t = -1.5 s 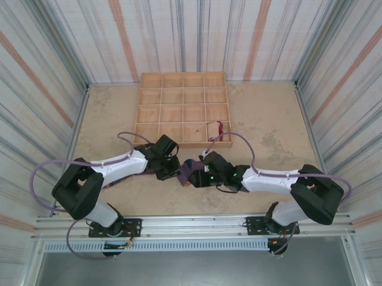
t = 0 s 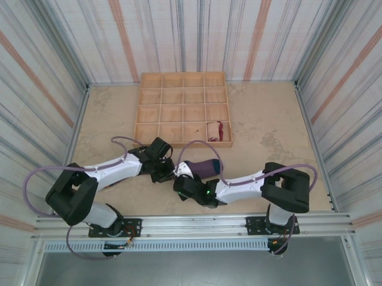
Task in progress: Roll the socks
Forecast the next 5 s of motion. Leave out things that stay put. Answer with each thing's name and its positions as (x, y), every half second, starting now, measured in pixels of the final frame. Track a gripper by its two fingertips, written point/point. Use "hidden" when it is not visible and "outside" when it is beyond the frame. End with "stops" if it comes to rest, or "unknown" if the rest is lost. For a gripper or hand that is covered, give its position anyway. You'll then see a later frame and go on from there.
robot's left gripper: (172, 178)/(176, 176) (169, 176)/(181, 170) (172, 173)/(183, 168) (177, 171)/(185, 167) (183, 167)/(184, 166) (177, 171)/(179, 170) (177, 174)/(178, 173) (176, 175)/(177, 174) (175, 175)/(176, 174) (170, 176)/(176, 171) (169, 177)/(176, 171)
robot's right gripper: (181, 180)/(181, 180) (189, 175)/(190, 175) (190, 174)/(190, 174) (191, 173)/(191, 173) (192, 171)/(193, 172) (184, 177)/(195, 173) (179, 183)/(189, 175) (177, 178)/(184, 173) (177, 181)/(184, 176) (181, 177)/(182, 176) (185, 172)/(186, 172)

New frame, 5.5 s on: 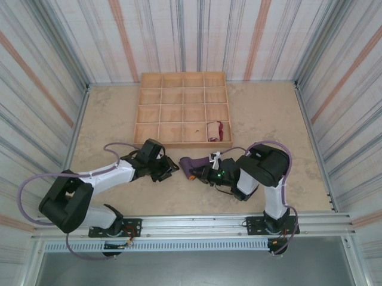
purple socks with teal toes: (198, 166) (202, 166) (204, 166) (201, 166) (191, 172) (187, 174) (188, 172) (188, 170) (189, 170) (196, 169) (198, 169)
robot's left gripper: (172, 174)/(179, 168) (178, 172)/(185, 168) (187, 167)/(193, 164) (189, 164)/(190, 164) (173, 176)/(174, 175) (171, 178)/(172, 178) (172, 178)/(172, 178) (167, 180)/(175, 173) (164, 180)/(172, 173) (172, 174)/(181, 169) (180, 169)/(188, 166)
robot's right gripper: (191, 171)/(191, 172) (197, 171)/(197, 172) (197, 170)/(197, 171) (194, 169)/(198, 171) (183, 183)/(194, 179) (173, 189)/(184, 181) (178, 185)/(183, 182) (182, 180)/(183, 179) (185, 179)/(186, 179) (190, 178)/(191, 178) (192, 178)/(192, 179)

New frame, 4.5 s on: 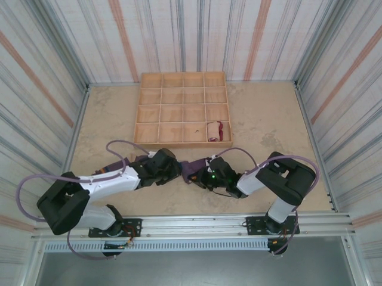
purple socks with teal toes: (196, 169) (198, 169) (199, 168) (190, 169) (189, 171) (188, 172) (186, 174) (182, 177) (178, 180) (177, 181) (178, 175)
robot's left gripper: (171, 174)/(180, 170) (180, 169)/(188, 166) (186, 167)/(189, 166) (176, 168)/(178, 167) (171, 176)/(174, 174) (172, 176)/(174, 174) (171, 177)/(173, 175) (166, 171)/(177, 166) (178, 168)/(187, 168) (185, 170)/(187, 170) (179, 165)/(179, 165)
robot's right gripper: (190, 178)/(191, 178) (192, 178)/(192, 179) (192, 177)/(193, 178) (192, 173)/(199, 177) (183, 186)/(194, 182) (175, 187)/(186, 179) (179, 184)/(181, 183) (180, 187)/(182, 186) (179, 189)/(181, 187) (179, 189)/(181, 187) (180, 183)/(181, 182)

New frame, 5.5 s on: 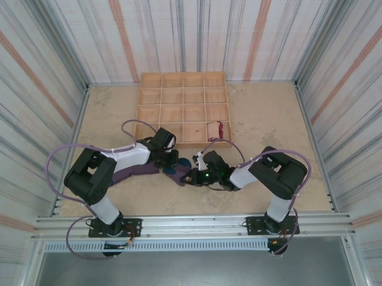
purple socks with teal toes: (178, 171) (180, 170) (183, 170) (186, 169) (188, 168) (190, 166) (186, 169) (187, 172) (187, 172) (185, 169) (187, 166)
robot's left gripper: (176, 163)/(176, 163) (174, 163)/(176, 163) (167, 157)/(179, 154) (168, 176)/(178, 171) (173, 176)/(182, 171) (181, 169)/(182, 168) (177, 170)/(178, 170) (178, 172)/(180, 172) (179, 173)/(180, 173) (173, 173)/(181, 170) (175, 169)/(185, 165)
robot's right gripper: (182, 180)/(184, 180) (184, 178)/(185, 179) (186, 178)/(188, 179) (187, 178)/(188, 179) (187, 177)/(188, 178) (189, 174)/(190, 175) (194, 176)/(204, 178) (186, 182)/(200, 174) (181, 181)/(191, 174) (182, 176)/(184, 175) (189, 171)/(191, 172)

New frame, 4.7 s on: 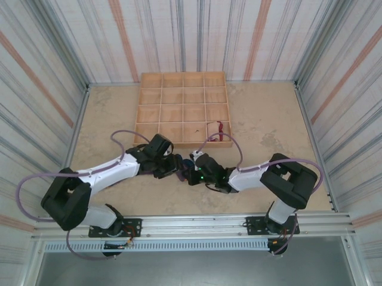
purple socks with teal toes: (184, 167) (188, 165) (191, 164) (195, 163) (199, 163) (199, 160) (197, 154) (196, 148) (196, 132) (193, 132) (191, 132)
purple socks with beige toes: (129, 169) (129, 169) (129, 169) (129, 169) (129, 169) (129, 169) (129, 169) (129, 169) (129, 169) (129, 169) (142, 167)
robot's left gripper: (172, 173)/(183, 168) (177, 169)/(187, 165) (184, 168)/(189, 166) (191, 164)/(193, 164) (192, 164)/(194, 164) (195, 164)/(197, 164) (188, 164)/(199, 164) (165, 152)/(178, 149) (142, 168)/(155, 163) (140, 175)/(151, 169) (157, 171)/(168, 167)
robot's right gripper: (184, 174)/(186, 173) (191, 171)/(192, 172) (193, 171)/(193, 172) (196, 166)/(201, 173) (203, 166)/(215, 171) (200, 165)/(206, 167) (201, 166)/(202, 166) (198, 150)/(199, 150) (199, 133)/(200, 134) (196, 135)/(197, 136) (193, 135)/(194, 136)

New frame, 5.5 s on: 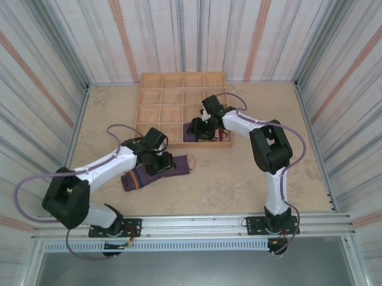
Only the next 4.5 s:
purple socks with beige toes: (157, 171) (162, 169) (169, 167) (184, 170) (200, 173) (212, 175) stops
robot's left gripper: (163, 172)/(175, 168) (149, 172)/(161, 169) (167, 175)/(177, 171) (203, 182)/(215, 178) (180, 163)/(193, 158) (158, 168)/(170, 162) (160, 168)/(172, 163) (161, 169)/(173, 164) (159, 172)/(170, 166) (165, 176)/(175, 172)
robot's right gripper: (187, 133)/(198, 137) (193, 136)/(209, 140) (209, 170)/(228, 171) (214, 171)/(233, 171) (205, 184)/(224, 178) (179, 195)/(195, 187) (176, 196)/(188, 190) (181, 191)/(181, 191) (176, 194)/(176, 194) (182, 191)/(182, 191)

